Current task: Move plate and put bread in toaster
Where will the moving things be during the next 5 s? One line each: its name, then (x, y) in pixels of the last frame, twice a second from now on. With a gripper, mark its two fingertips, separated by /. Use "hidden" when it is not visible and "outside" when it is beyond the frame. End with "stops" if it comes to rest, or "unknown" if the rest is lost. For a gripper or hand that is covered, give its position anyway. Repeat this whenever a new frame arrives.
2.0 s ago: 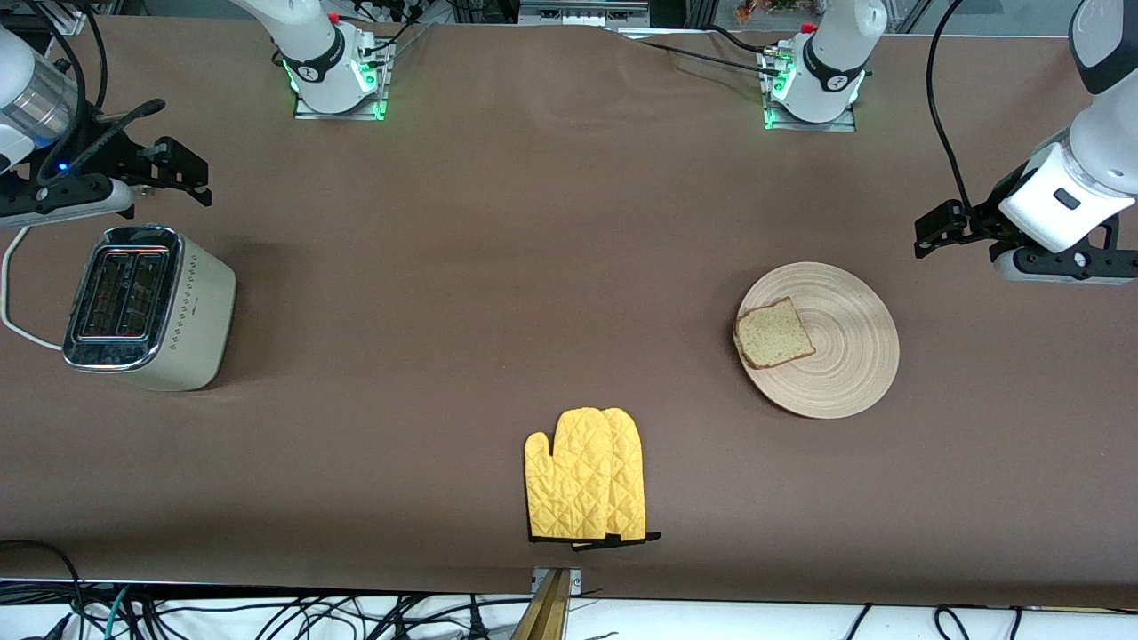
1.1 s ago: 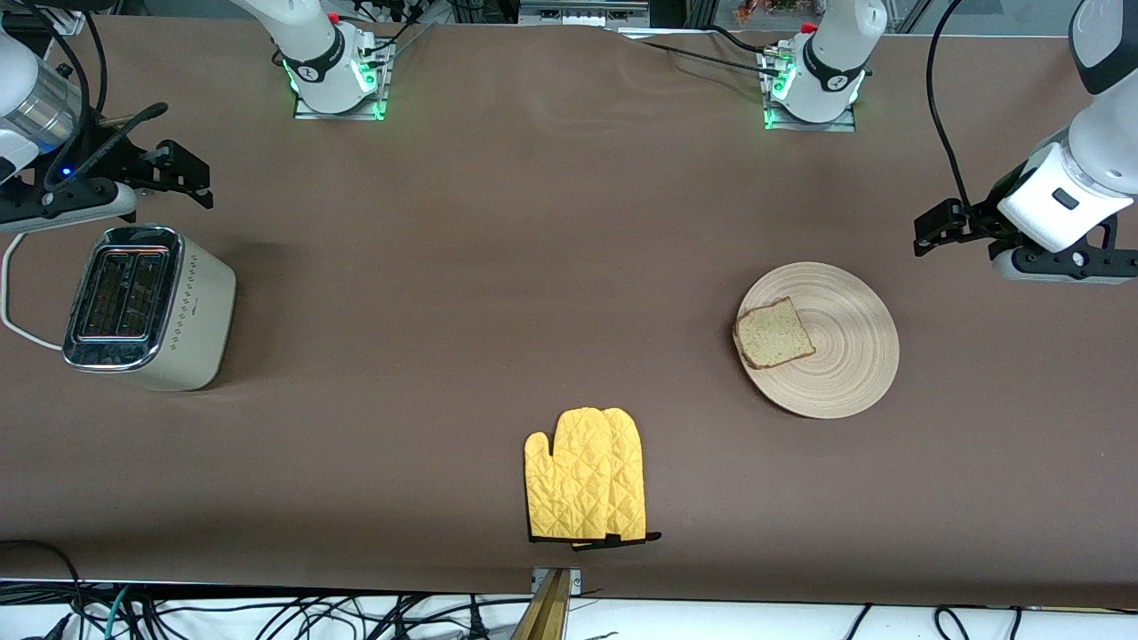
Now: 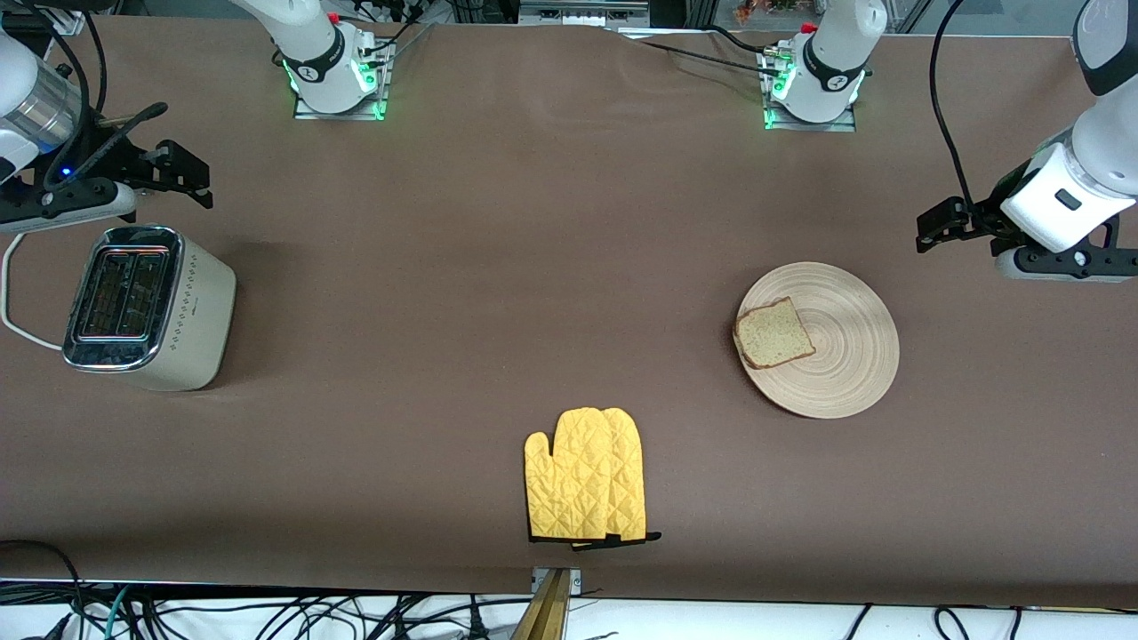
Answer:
round wooden plate: (818, 340) (818, 340) (818, 340) (818, 340) (818, 340) (818, 340) (812, 339) (776, 335) (732, 329) (684, 321) (636, 314)
slice of bread: (773, 332) (773, 332) (773, 332) (773, 332) (773, 332) (773, 333) (765, 334) (732, 330) (688, 321) (642, 311) (595, 300)
robot's left gripper: (922, 245)/(990, 248) (943, 256)/(994, 253) (948, 281)/(975, 292) (909, 307)/(913, 317) (904, 319)/(909, 328) (879, 325)/(883, 330) (868, 329)/(869, 330) (844, 321)/(844, 322) (764, 317)/(764, 318) (699, 308)/(700, 310) (681, 311)/(682, 314)
robot's right gripper: (137, 217)/(207, 204) (137, 217)/(207, 204) (137, 217)/(207, 204) (137, 217)/(207, 204) (139, 217)/(209, 205) (139, 218)/(209, 205) (139, 218)/(209, 205) (140, 218)/(210, 205) (141, 218)/(210, 205) (150, 222)/(219, 209) (162, 230)/(229, 217)

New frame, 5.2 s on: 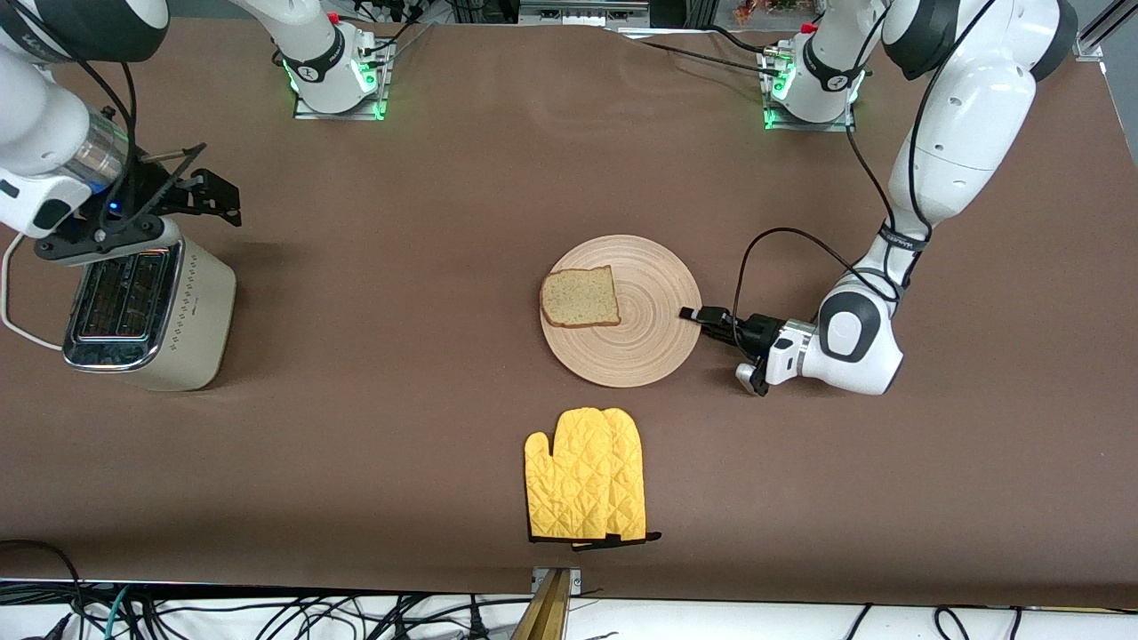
slice of bread: (580, 297) (580, 297) (580, 297) (580, 297) (580, 297) (580, 297) (580, 297) (580, 298) (567, 294) (480, 287) (341, 285)
robot's left gripper: (683, 312)/(687, 317) (756, 301)/(766, 322) (840, 298)/(870, 326) (831, 290)/(885, 320) (870, 264)/(942, 287) (972, 214)/(1048, 223) (943, 222)/(1015, 235) stops
robot's right gripper: (173, 236)/(238, 222) (296, 265)/(352, 252) (419, 296)/(469, 287) (496, 301)/(540, 296) (516, 305)/(543, 303) (526, 308)/(553, 307) (537, 310)/(550, 309) (543, 310)/(544, 310) (540, 299)/(540, 299) (470, 282)/(471, 282) (300, 291)/(301, 290)

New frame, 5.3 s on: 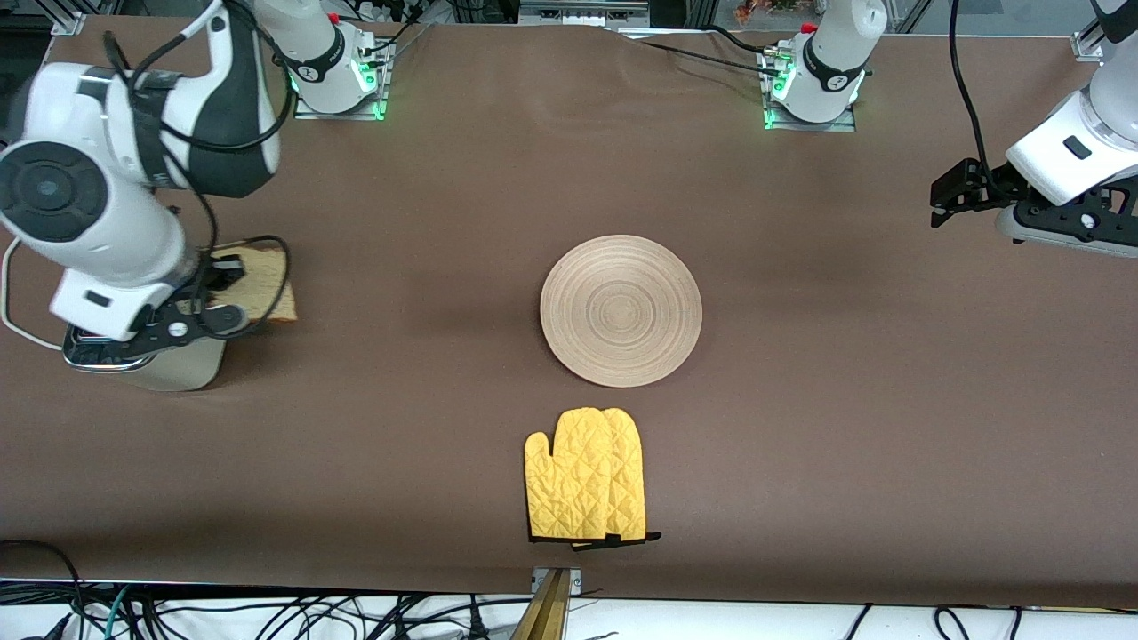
slice of bread: (254, 284) (112, 277) (63, 286) (70, 295) (86, 295) (101, 295) (112, 296) (115, 297) (118, 299) stops
robot's right gripper: (202, 294)/(203, 293) (42, 276)/(43, 275) outside (13, 294)/(14, 294) (38, 295)/(40, 295) (50, 293)/(51, 293) (57, 302)/(58, 302) (64, 304)/(65, 304) (71, 306)/(82, 306) (87, 307)/(155, 312) (141, 231)/(213, 230)

